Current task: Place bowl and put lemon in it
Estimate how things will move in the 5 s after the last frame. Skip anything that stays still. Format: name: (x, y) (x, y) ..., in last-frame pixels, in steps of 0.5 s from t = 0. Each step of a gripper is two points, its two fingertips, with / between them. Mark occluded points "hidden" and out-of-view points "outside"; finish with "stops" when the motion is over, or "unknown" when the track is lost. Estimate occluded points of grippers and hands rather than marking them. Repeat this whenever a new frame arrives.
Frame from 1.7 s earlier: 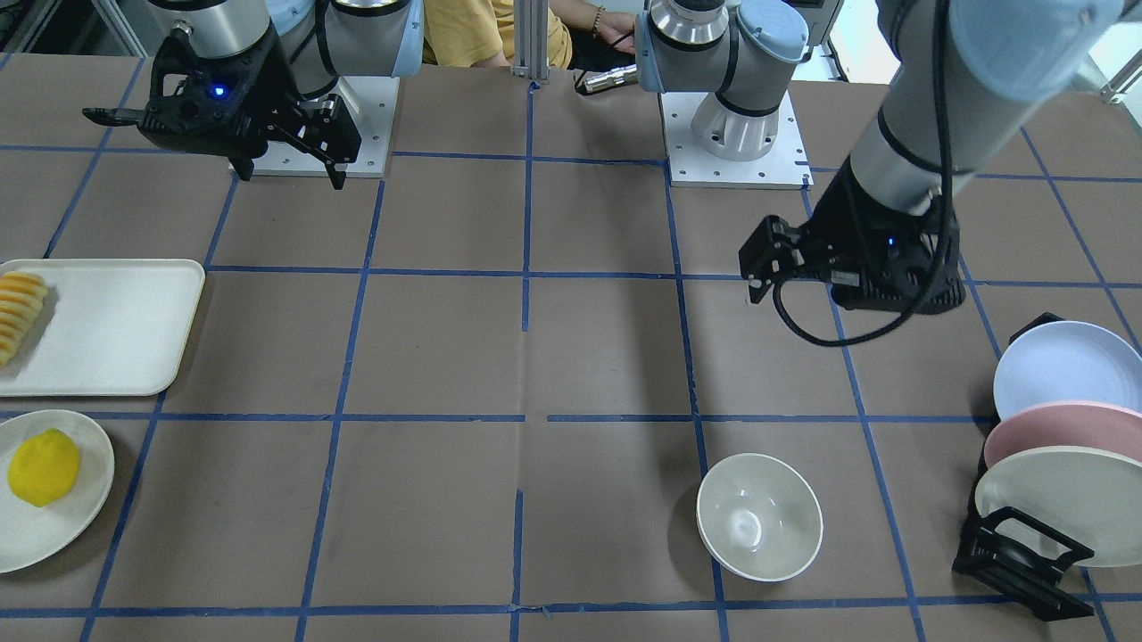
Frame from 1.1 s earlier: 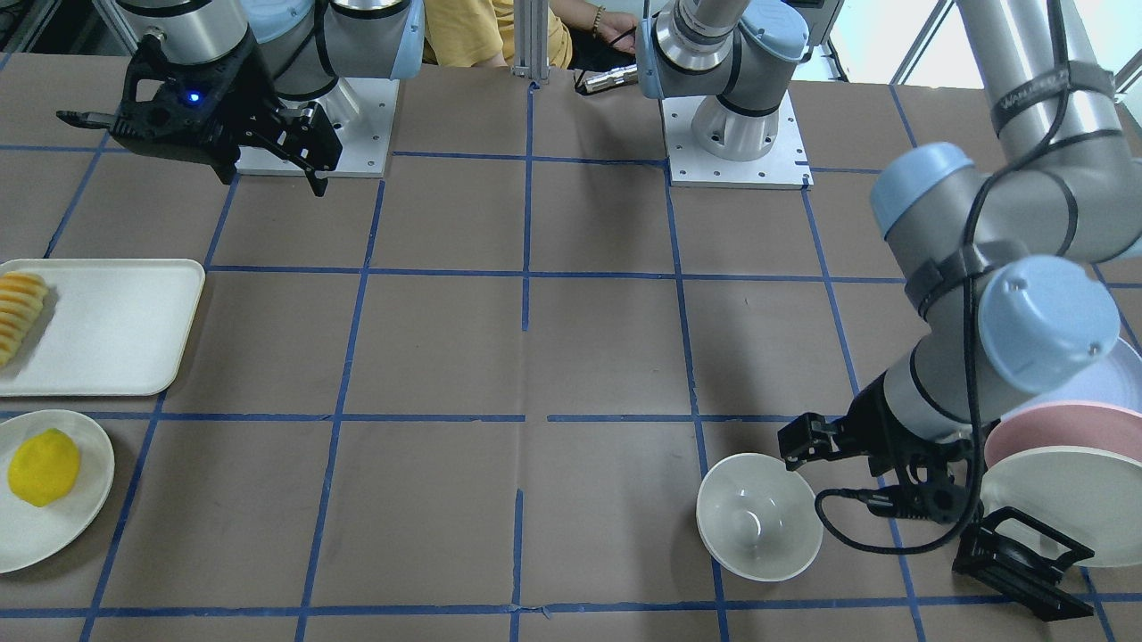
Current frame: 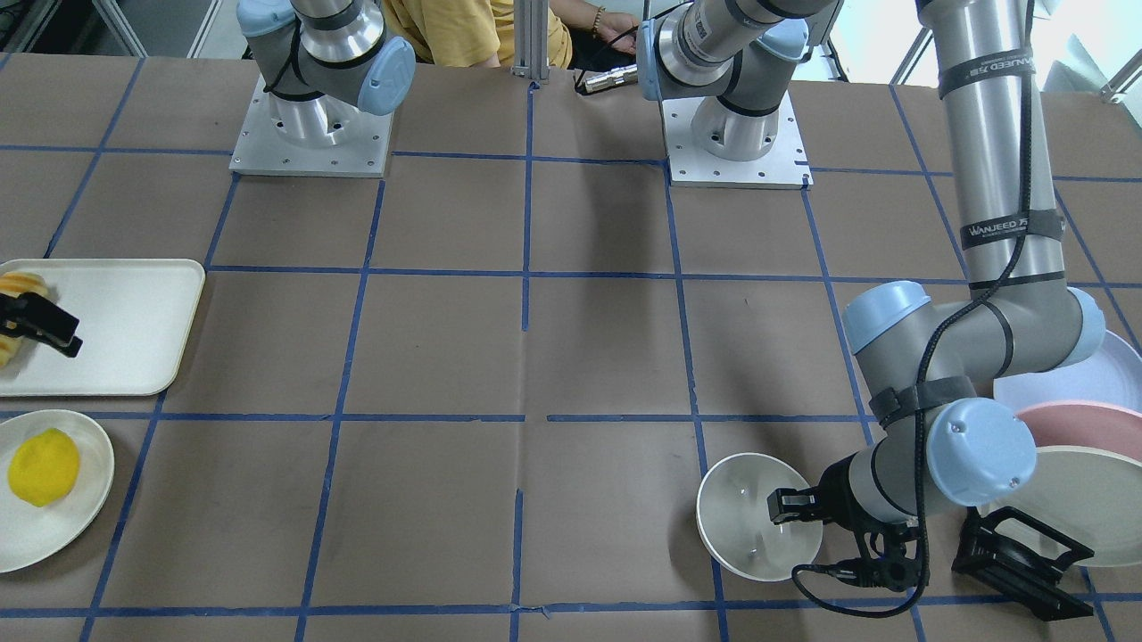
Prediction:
white bowl: (758, 517) (754, 514) (750, 511) (700, 489) (607, 448) (514, 407) (518, 409) stops
yellow lemon: (43, 467) (43, 467) (43, 467) (43, 467) (43, 467) (43, 467) (34, 464) (26, 462) (20, 457) (18, 450) (49, 432)
robot's left gripper: (825, 516)/(772, 516) (795, 517)/(788, 518) (795, 516)/(795, 516) (773, 502)/(773, 502) (616, 443)/(616, 443) (570, 415)/(570, 415) (576, 415)/(576, 415) (596, 408)/(565, 406) (682, 348)/(604, 339) (801, 250)/(716, 245) (815, 234)/(729, 230)
robot's right gripper: (73, 347)/outside (60, 415)/outside (65, 450)/outside (80, 466)/(4, 469) (77, 485)/(1, 489) (87, 479)/(14, 483) (90, 463)/(27, 467) (63, 460)/(8, 463) (60, 449)/(5, 452) (59, 443)/(3, 446) (74, 422)/(15, 424)

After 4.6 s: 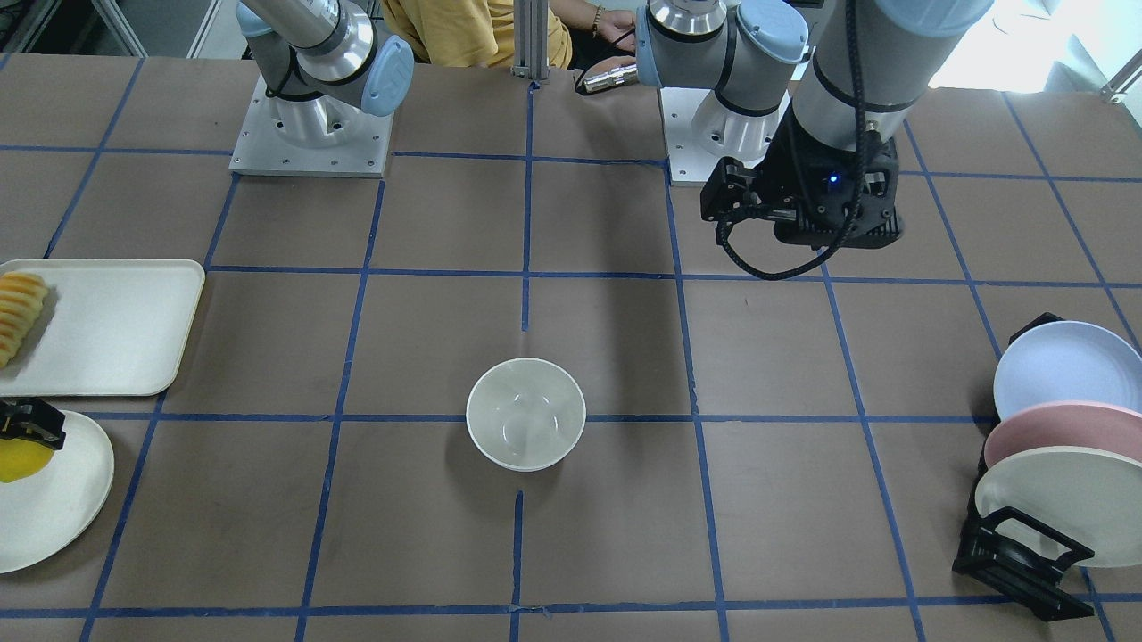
yellow lemon: (18, 449) (55, 428) (206, 417) (370, 407) (433, 412) (490, 418) (522, 422) stops
robot's right gripper: (56, 440)/outside (87, 419)/(28, 421) (266, 419)/(209, 414) (405, 404)/(351, 395) (490, 401)/(439, 396) (542, 410)/(492, 409) (545, 417)/(497, 416) (546, 420)/(499, 419) (547, 420)/(498, 419) (556, 415)/(490, 414) (497, 383)/(422, 378)

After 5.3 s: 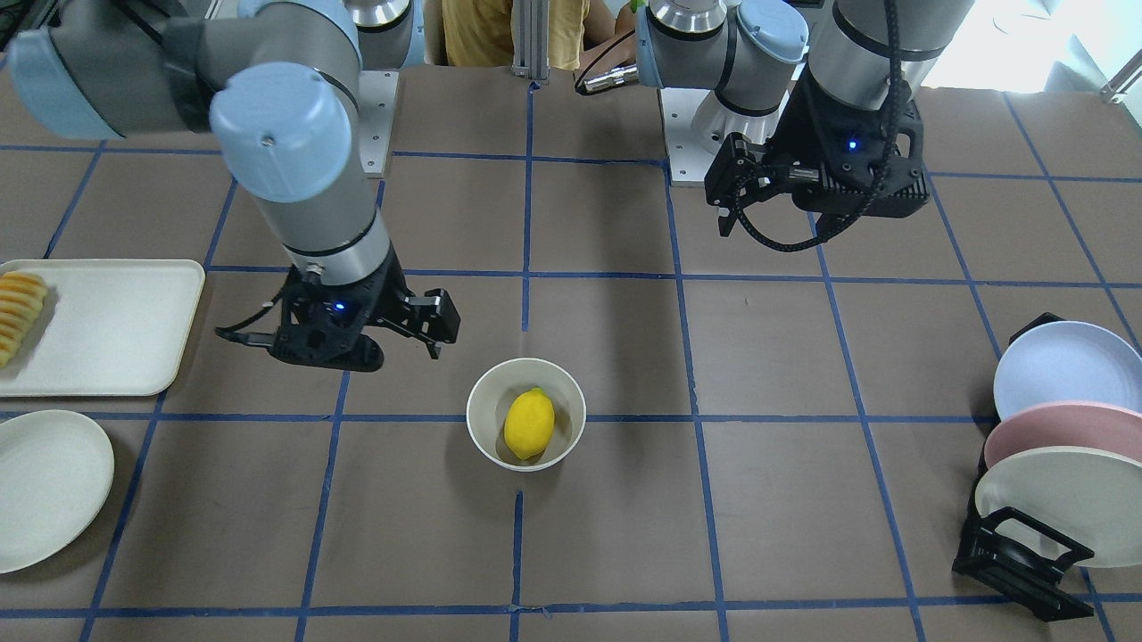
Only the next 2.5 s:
robot's right gripper: (432, 348)/(353, 340) (338, 282)/(257, 266) (292, 239)/(206, 217) stops

